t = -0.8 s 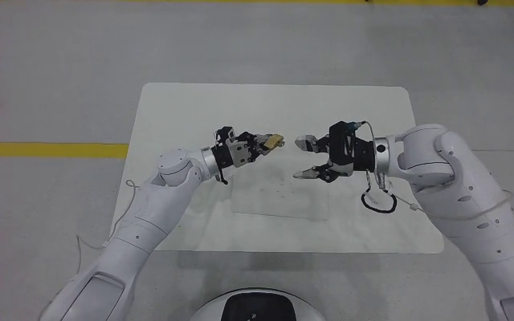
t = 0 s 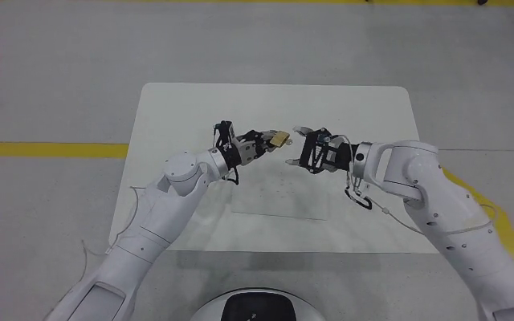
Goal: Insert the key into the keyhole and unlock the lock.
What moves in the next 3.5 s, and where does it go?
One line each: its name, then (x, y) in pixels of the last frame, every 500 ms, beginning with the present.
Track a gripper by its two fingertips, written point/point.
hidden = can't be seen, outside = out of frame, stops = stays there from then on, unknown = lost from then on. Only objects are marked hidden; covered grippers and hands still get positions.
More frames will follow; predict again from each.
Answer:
brass padlock: (276, 138) (276, 140) (274, 140) (270, 140) (265, 139) (261, 151) (258, 172) (256, 181)
small silver key: (287, 142) (287, 144) (285, 145) (279, 147) (274, 149) (267, 163) (260, 184) (257, 193)
robot's left gripper: (276, 135)/(276, 135) (277, 138)/(277, 137) (276, 137)/(276, 136) (272, 127)/(272, 127) (267, 129)/(267, 129) (262, 166)/(262, 166) (249, 170)/(265, 168) (185, 124)/(205, 125)
robot's right gripper: (286, 165)/(298, 126) (286, 158)/(292, 133) (286, 148)/(286, 147) (283, 141)/(284, 140) (280, 147)/(289, 128) (280, 163)/(300, 117) (280, 163)/(300, 117) (284, 155)/(306, 113)

